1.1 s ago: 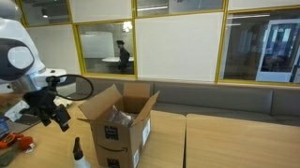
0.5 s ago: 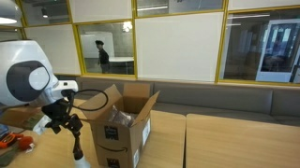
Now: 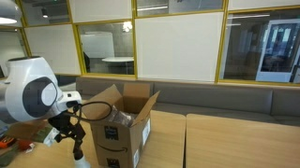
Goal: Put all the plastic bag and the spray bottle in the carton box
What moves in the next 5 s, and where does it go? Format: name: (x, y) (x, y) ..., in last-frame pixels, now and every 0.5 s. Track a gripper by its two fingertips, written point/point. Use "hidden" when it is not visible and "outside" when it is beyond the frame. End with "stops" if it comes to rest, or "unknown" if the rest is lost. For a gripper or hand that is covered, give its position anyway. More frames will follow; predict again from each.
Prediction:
white spray bottle with green label: (82, 166) (82, 166) (82, 166) (82, 166) (82, 166) (83, 166) (85, 166) (88, 162) (98, 143) (115, 112) (125, 89)
gripper: (79, 143)/(60, 140) (79, 147)/(58, 146) (82, 156)/(60, 157) (92, 151)/(70, 154) (92, 150)/(71, 152) (85, 153)/(75, 155) (85, 158)/(77, 159) (88, 152)/(79, 153) (96, 122)/(87, 124) (113, 87)/(105, 90) (122, 68)/(115, 71)

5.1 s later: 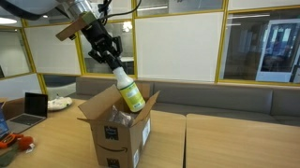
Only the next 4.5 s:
white spray bottle with green label: (127, 85) (123, 87) (115, 103) (111, 114) hidden hidden hidden hidden hidden hidden
gripper: (122, 65)/(115, 69) (121, 70)/(115, 72) (114, 86)/(108, 88) (112, 99)/(106, 100) (112, 121)/(106, 121) (119, 118)/(105, 120) (126, 102)/(110, 104) (133, 81)/(117, 84) (137, 72)/(118, 78) (120, 116)/(98, 115)

